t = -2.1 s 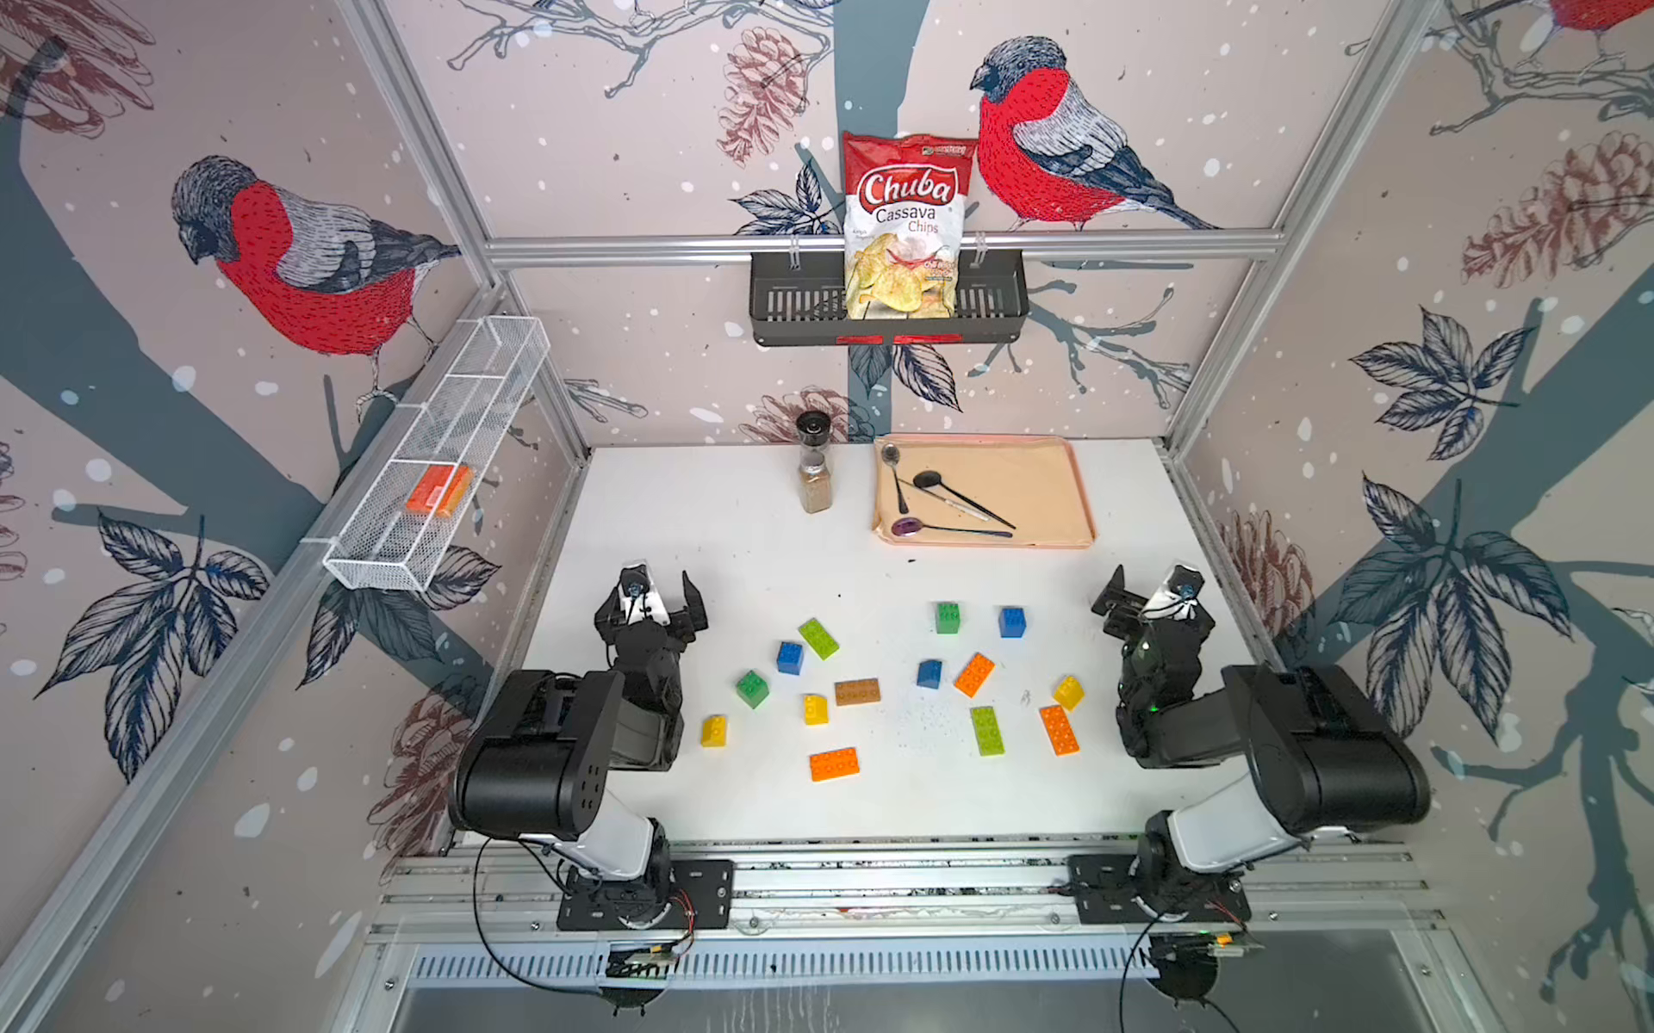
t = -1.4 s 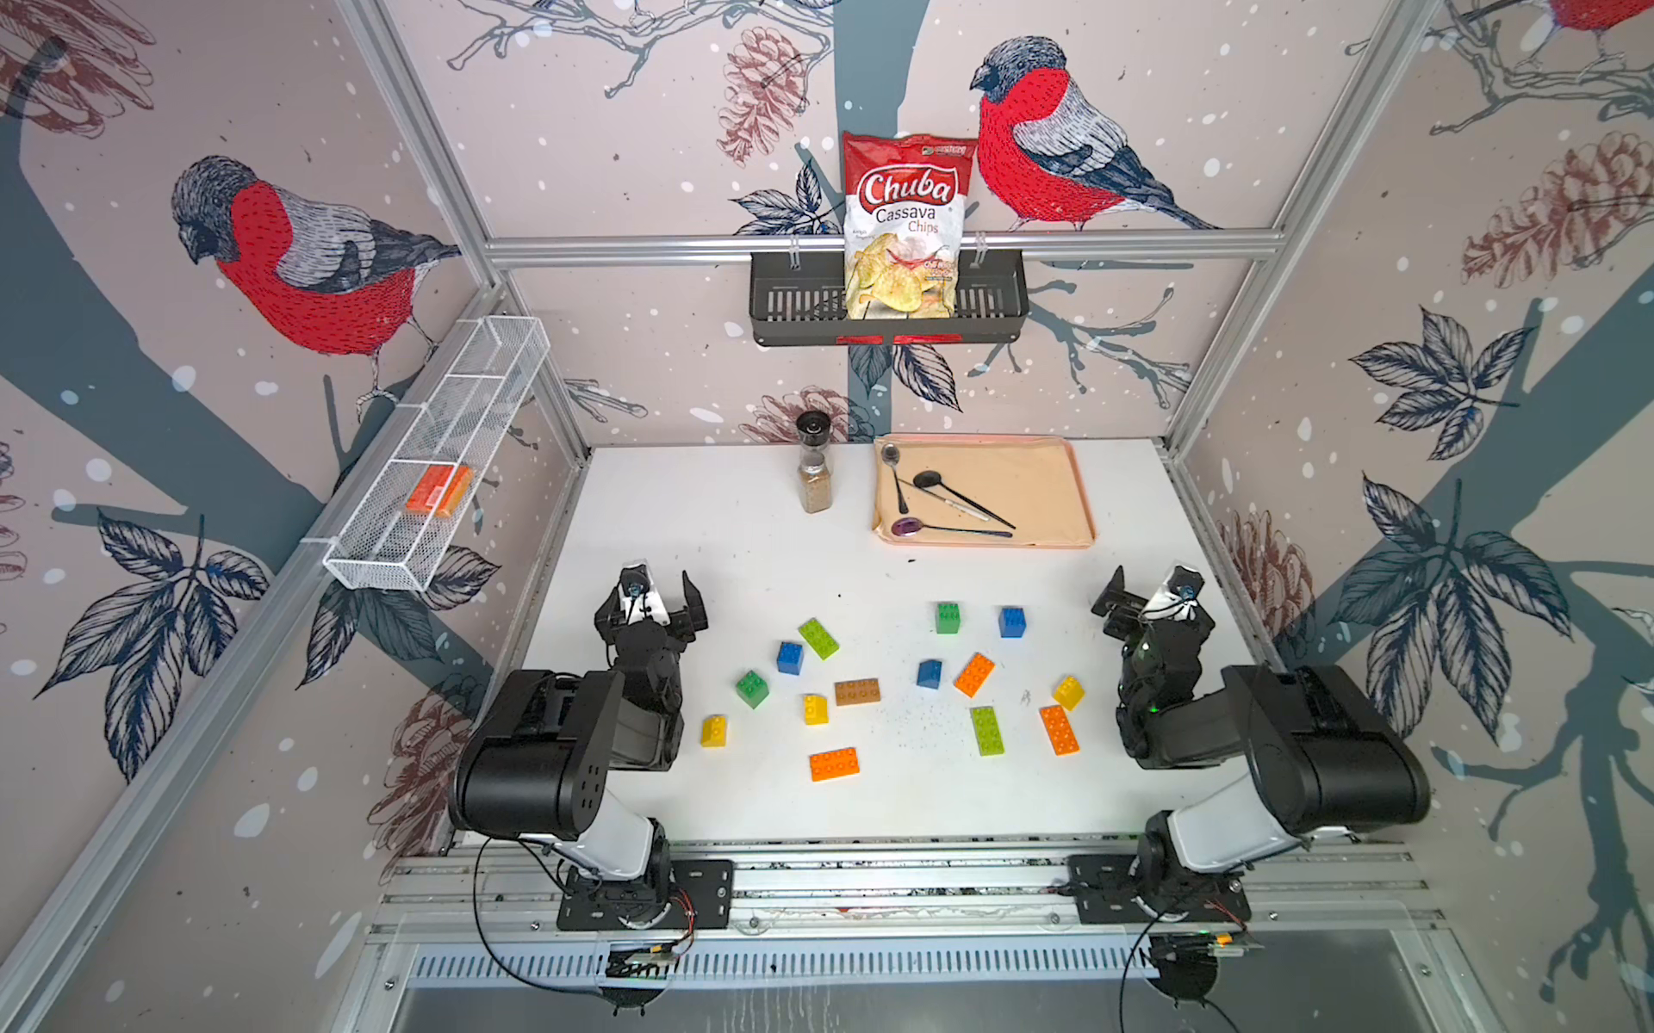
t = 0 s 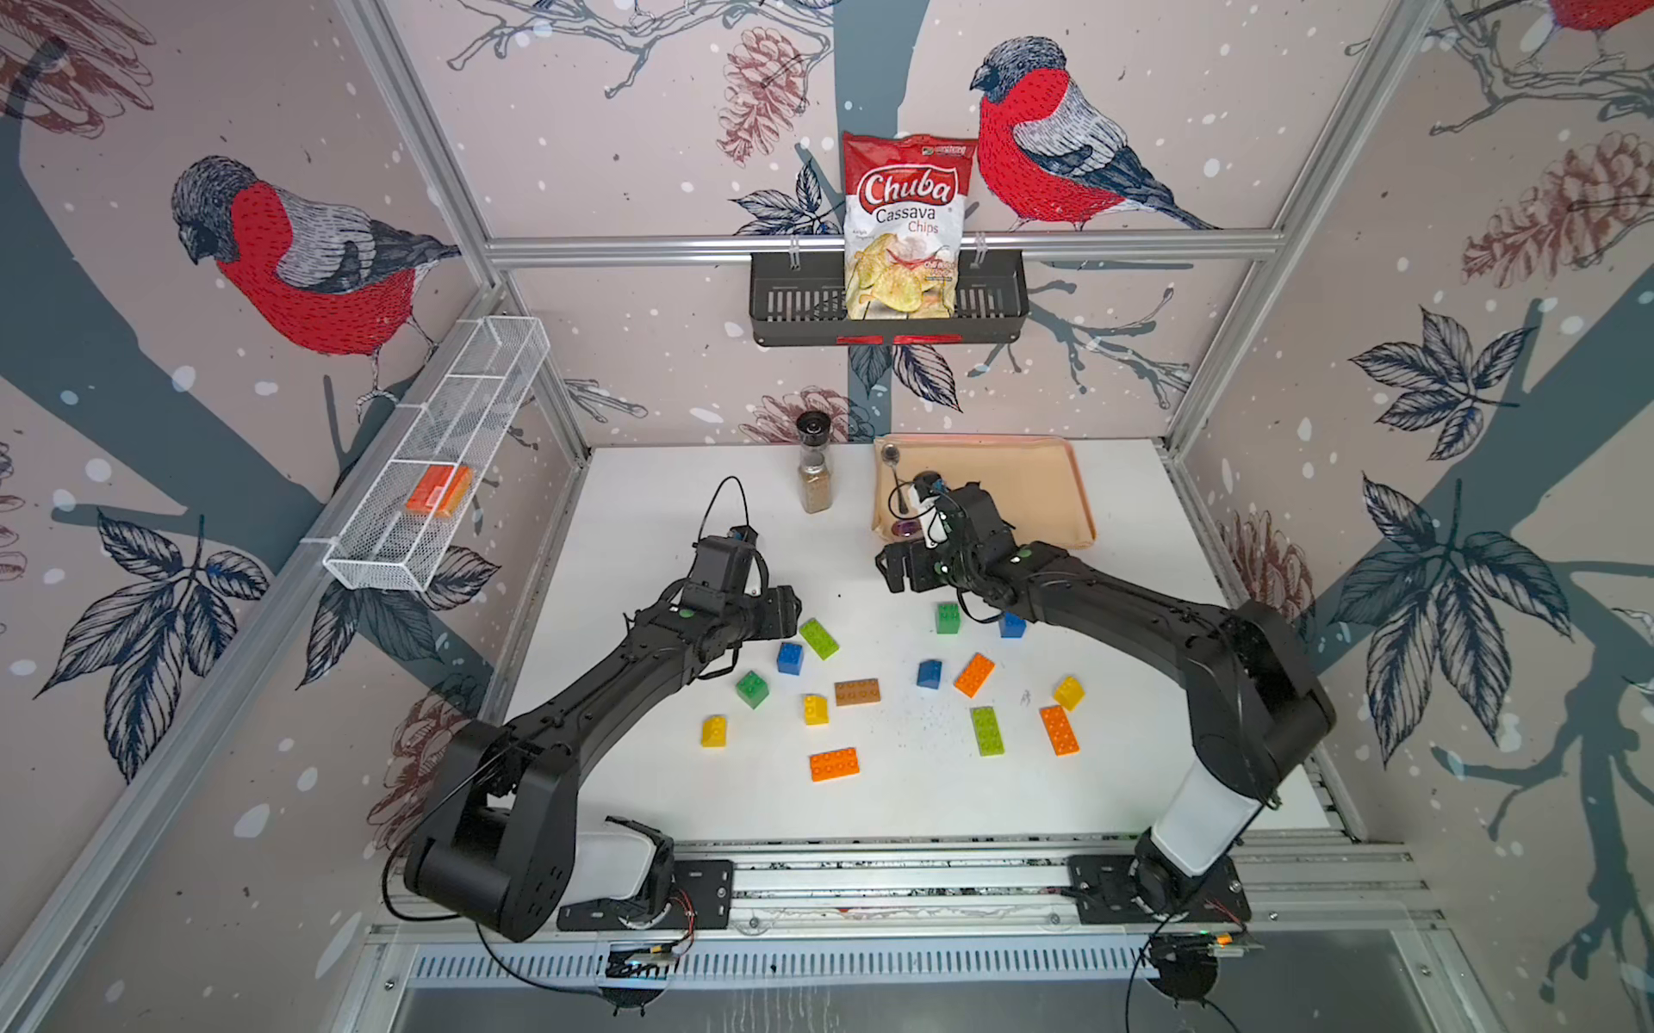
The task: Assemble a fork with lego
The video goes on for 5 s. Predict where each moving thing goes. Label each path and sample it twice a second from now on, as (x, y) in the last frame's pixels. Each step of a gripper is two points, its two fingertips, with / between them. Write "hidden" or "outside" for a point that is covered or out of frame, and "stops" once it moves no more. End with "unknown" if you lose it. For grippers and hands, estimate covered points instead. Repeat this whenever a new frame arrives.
long lime green brick: (817, 635) (817, 635) (817, 635) (817, 635) (817, 635) hidden hidden hidden (853, 609) stops
robot's left gripper: (758, 609)/(798, 606) (780, 649)/(814, 648) (778, 660)/(805, 659) (780, 654)/(803, 652) (762, 638)/(801, 632) (733, 641)/(766, 627) (731, 643)/(762, 627) (742, 650)/(771, 635) (779, 655)/(806, 645) (805, 651)/(831, 644) (796, 635)/(826, 631)
robot's right gripper: (879, 559)/(932, 547) (864, 581)/(910, 571) (860, 590)/(905, 581) (852, 601)/(892, 590) (836, 613)/(870, 597) (807, 639)/(835, 619) (806, 645)/(825, 630) (829, 629)/(844, 617) (848, 617)/(862, 604) (851, 616)/(863, 602) (862, 619)/(871, 602)

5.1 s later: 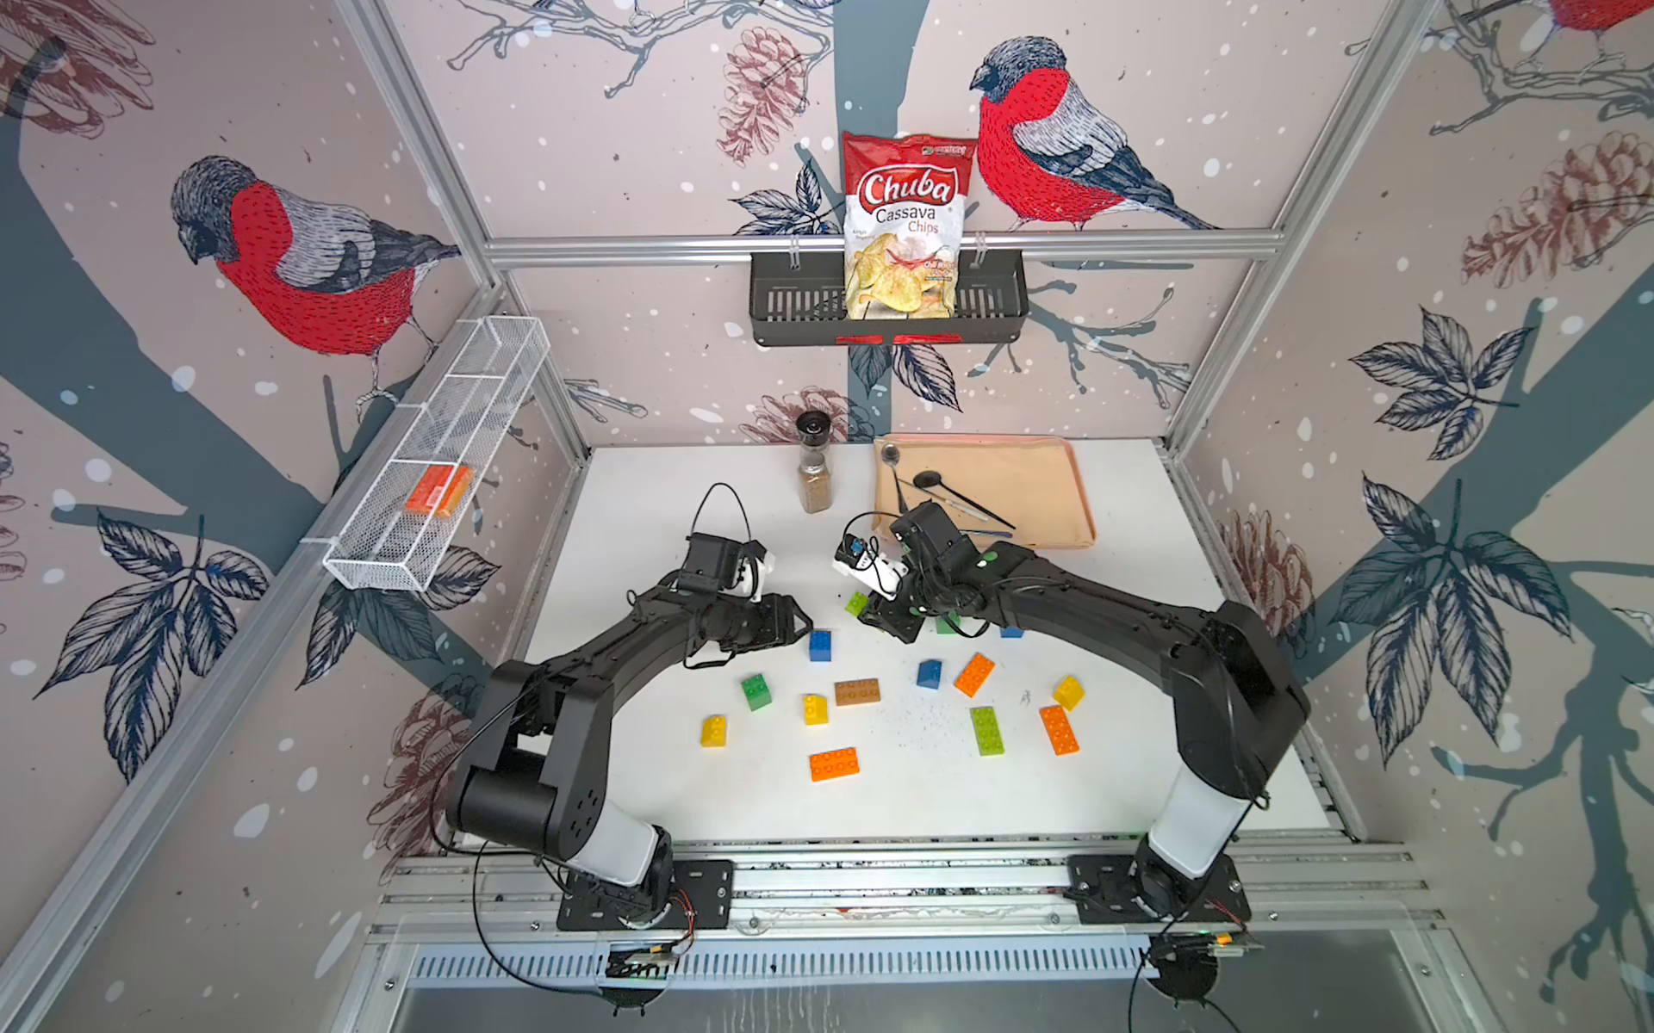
long lime green brick: (866, 609) (828, 623) (819, 633) (820, 634) (822, 635) (819, 628) (819, 631) (819, 634) stops
robot's left gripper: (778, 632)/(810, 626) (743, 636)/(773, 623) stops
robot's right gripper: (860, 619)/(869, 601) (825, 635)/(828, 615) (817, 645)/(818, 625) (820, 647)/(821, 628) (820, 648)/(820, 629) (816, 638)/(816, 619) (818, 645)/(819, 626) (817, 648)/(818, 629) (817, 650)/(818, 631) (818, 644)/(818, 625) (811, 657)/(811, 637)

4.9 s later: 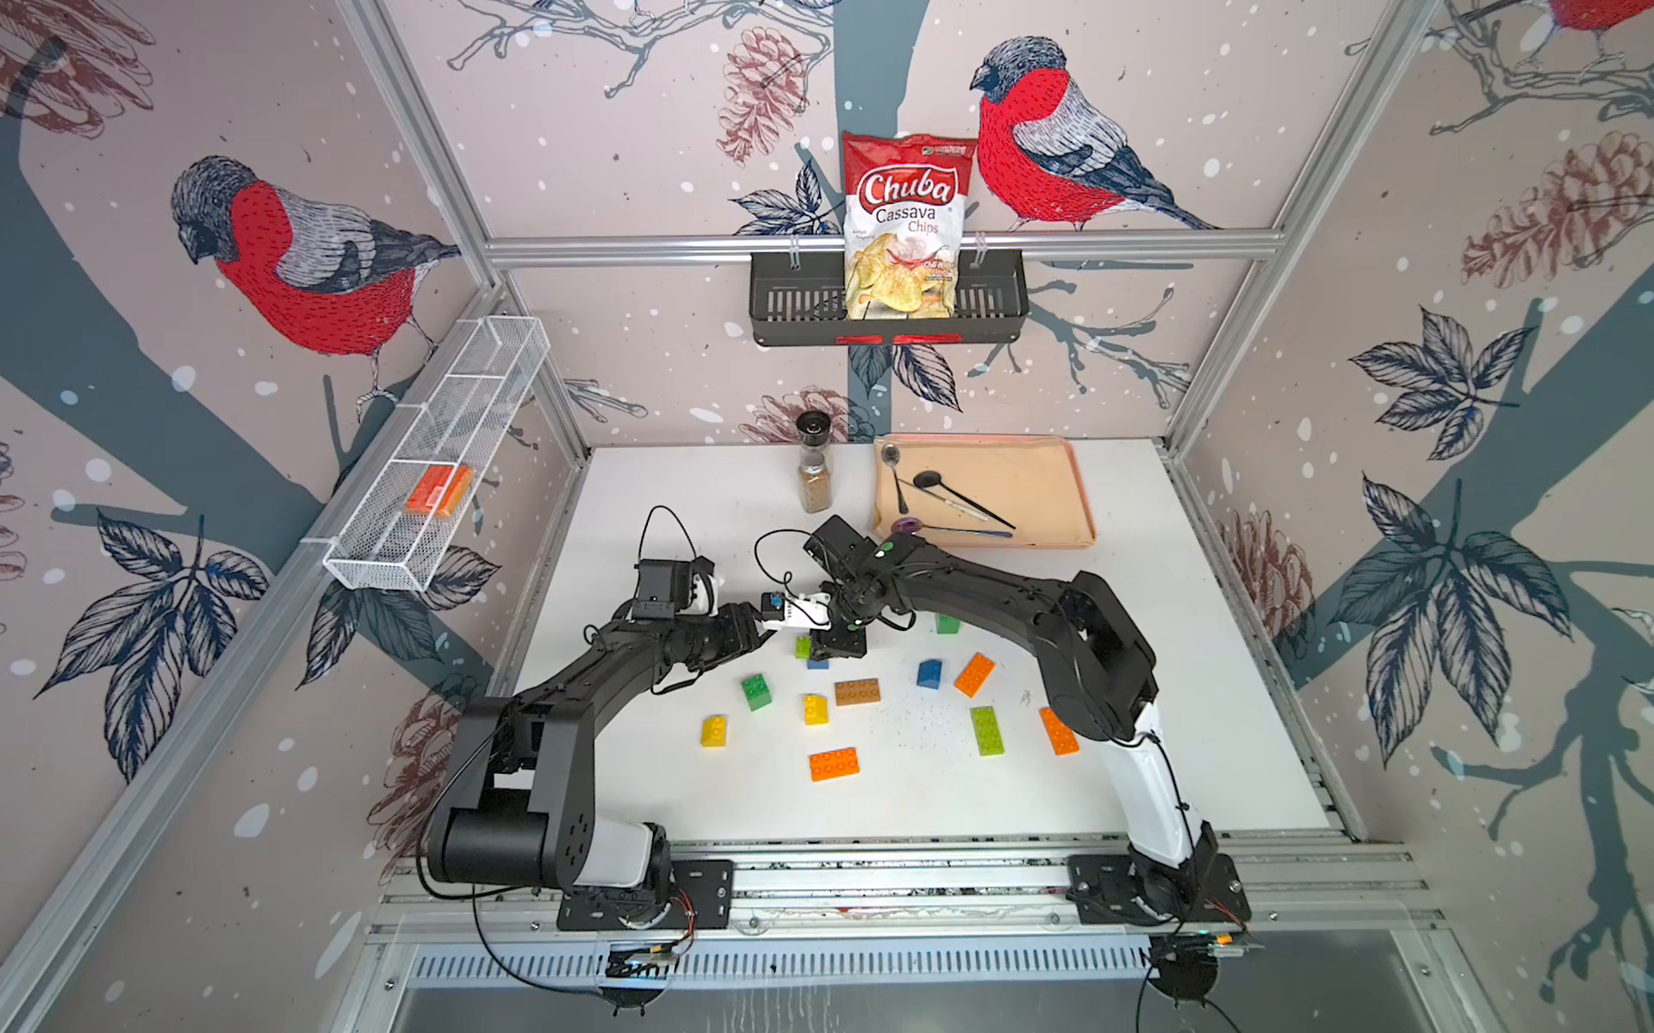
long brown brick: (855, 690) (855, 690) (855, 690) (855, 690) (856, 691) (858, 695) (861, 684) (852, 659) (844, 633) stops
robot's left gripper: (743, 642)/(773, 628) (748, 643)/(780, 627) (757, 646)/(785, 631) (765, 647)/(791, 632) (760, 648)/(786, 633) (760, 649)/(785, 634) (763, 647)/(788, 632) (784, 649)/(804, 637) (793, 647)/(808, 637) stops
robot's right gripper: (813, 658)/(813, 638) (809, 658)/(809, 624) (845, 662)/(847, 628) (854, 697)/(857, 663) (843, 703)/(844, 672) (846, 712)/(845, 688) (848, 699)/(847, 678) (837, 653)/(838, 632) (827, 638)/(828, 618) (824, 647)/(824, 628) (825, 651)/(825, 631)

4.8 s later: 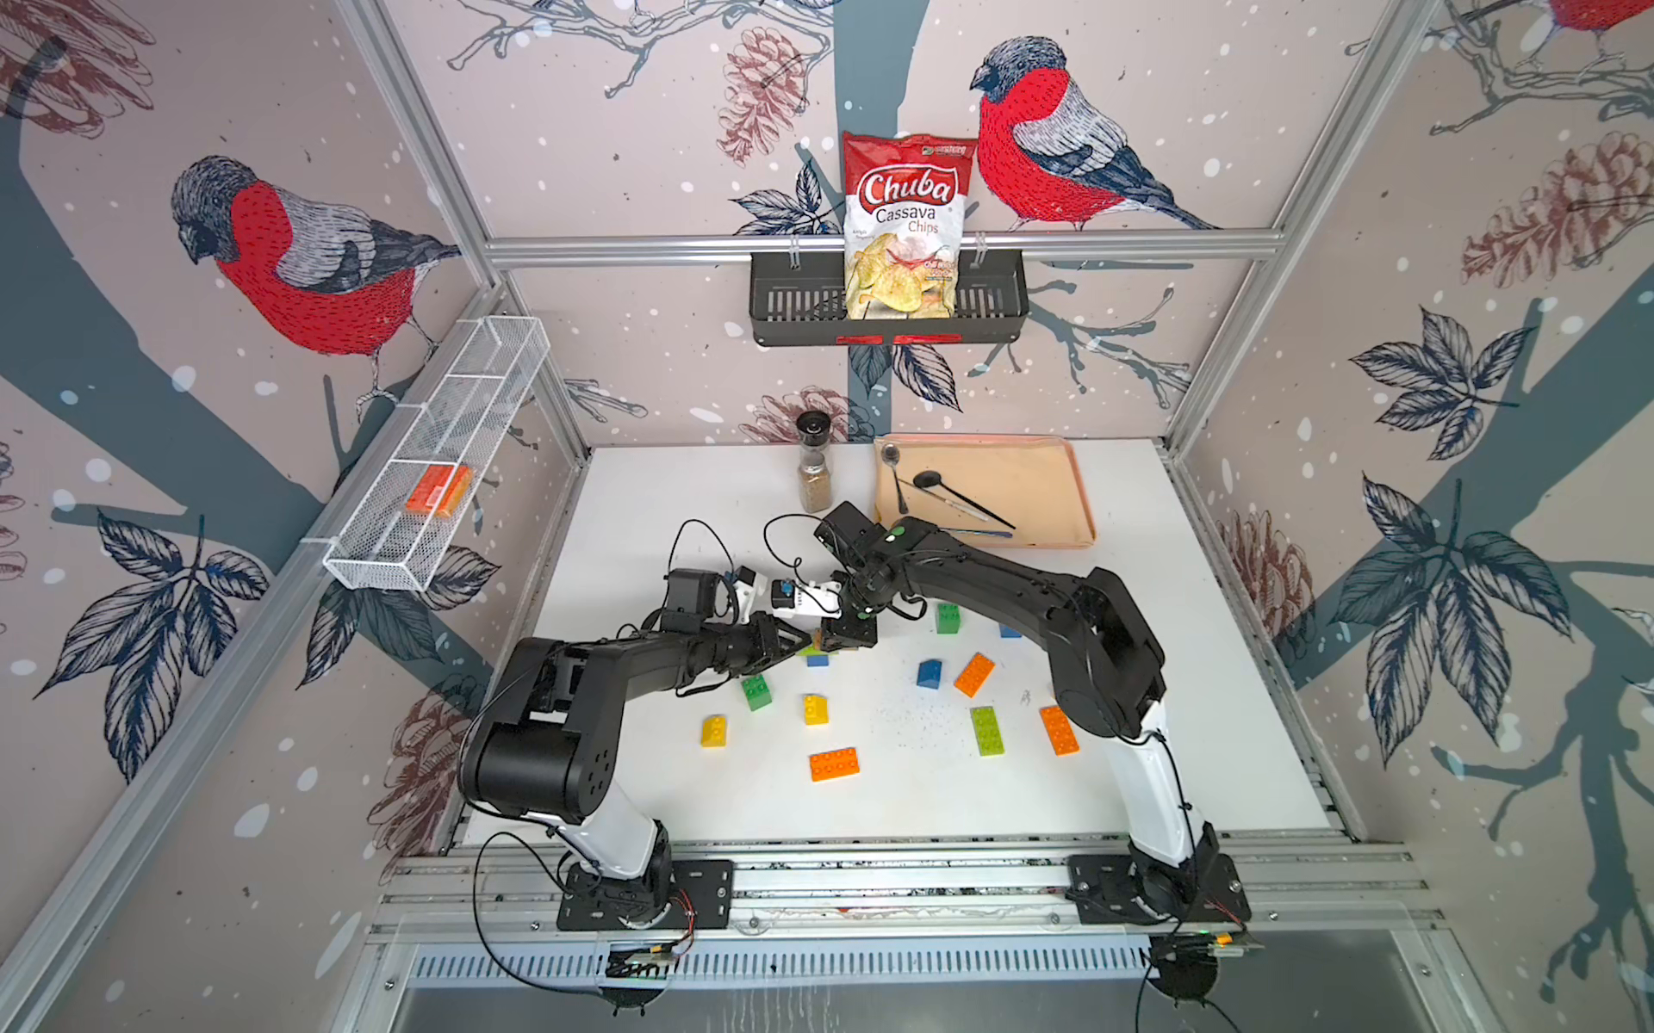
robot's left gripper: (799, 647)/(809, 641) (798, 647)/(808, 641) (798, 647)/(808, 642) (798, 647)/(808, 642) (799, 648)/(808, 643) (795, 647)/(805, 640) (794, 647)/(806, 639) (792, 641)/(807, 633) (769, 634)/(789, 623) (751, 641)/(774, 627) (750, 641)/(773, 626)
robot's right gripper: (824, 649)/(824, 630) (826, 653)/(826, 634) (828, 654)/(828, 634) (828, 653)/(828, 633) (833, 654)/(834, 634) (829, 656)/(830, 636) (833, 658)/(834, 635) (835, 658)/(836, 626) (837, 659)/(838, 623) (842, 748)/(838, 706) (843, 779)/(841, 737)

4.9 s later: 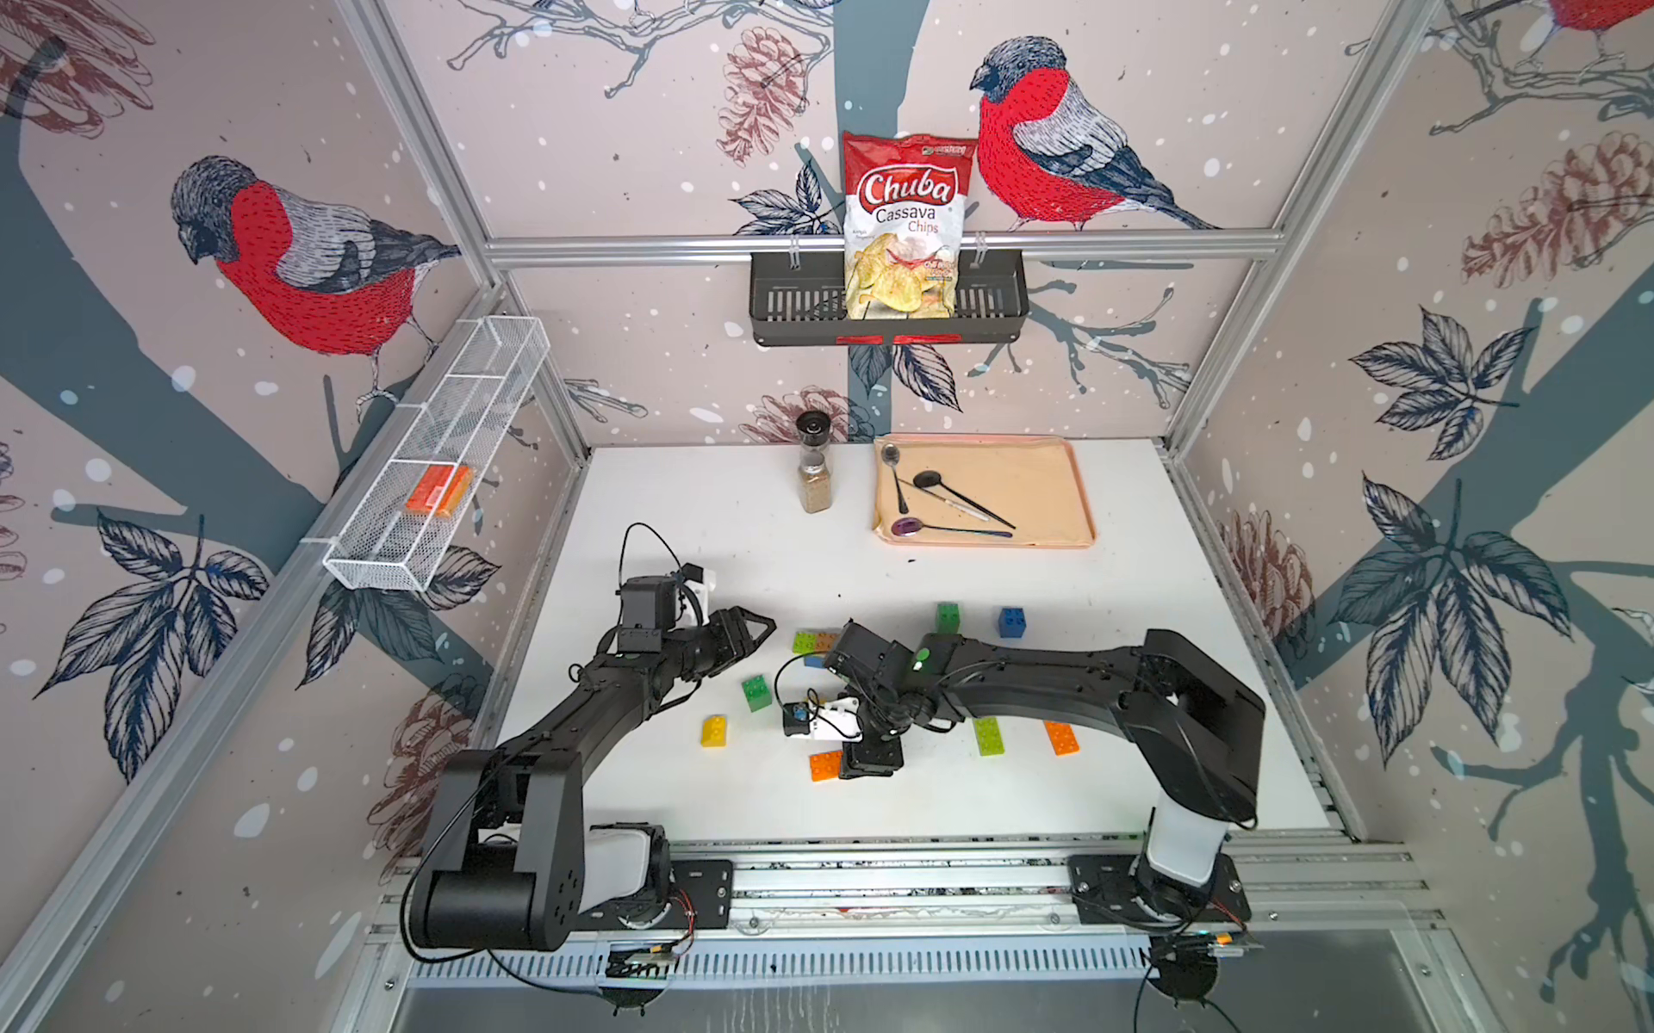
long orange brick: (832, 762) (832, 762) (832, 760) (825, 735) (808, 674) (798, 635) stops
robot's left gripper: (750, 640)/(773, 625) (751, 645)/(773, 630) (752, 644)/(774, 629) (750, 639)/(771, 624) (756, 620)/(774, 605) (752, 612)/(771, 591) stops
robot's right gripper: (844, 776)/(840, 734) (845, 784)/(844, 745) (843, 777)/(843, 749) (840, 759)/(840, 735) (811, 679)/(815, 657) (798, 641)/(804, 621) stops

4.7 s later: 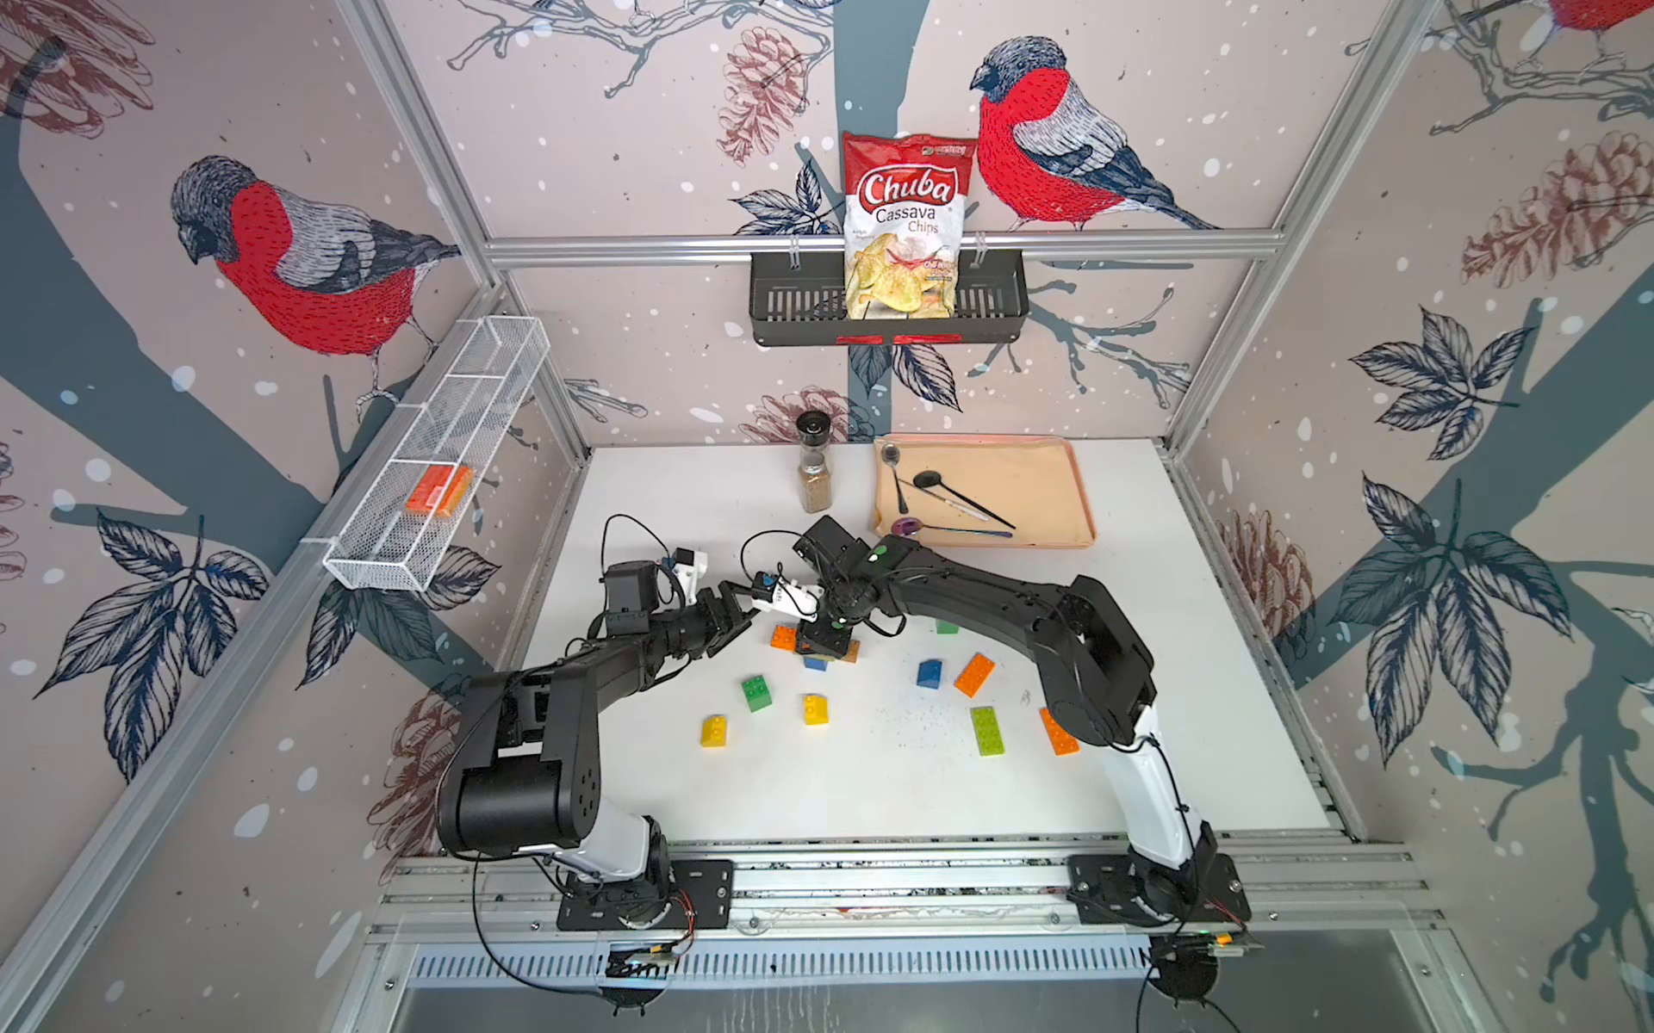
small green brick: (755, 690) (755, 690) (755, 690) (755, 690) (755, 690) (755, 690) (755, 691) (757, 696) (757, 699) (778, 657) (802, 613)
robot's left gripper: (749, 619)/(769, 597) (739, 615)/(759, 593) (723, 616)/(743, 593) (722, 621)/(743, 597) (702, 620)/(726, 593) (691, 629)/(714, 599) (680, 638)/(701, 606) (680, 636)/(700, 605) (680, 636)/(701, 605) (710, 625)/(732, 601) (757, 637)/(776, 621)
robot's right gripper: (801, 653)/(806, 635) (793, 637)/(796, 616) (794, 657)/(795, 635) (794, 661)/(794, 629) (782, 683)/(778, 646) (758, 709)/(754, 669) (750, 708)/(745, 668) (755, 713)/(752, 685) (756, 712)/(754, 690) (756, 664)/(757, 641) (802, 619)/(807, 597)

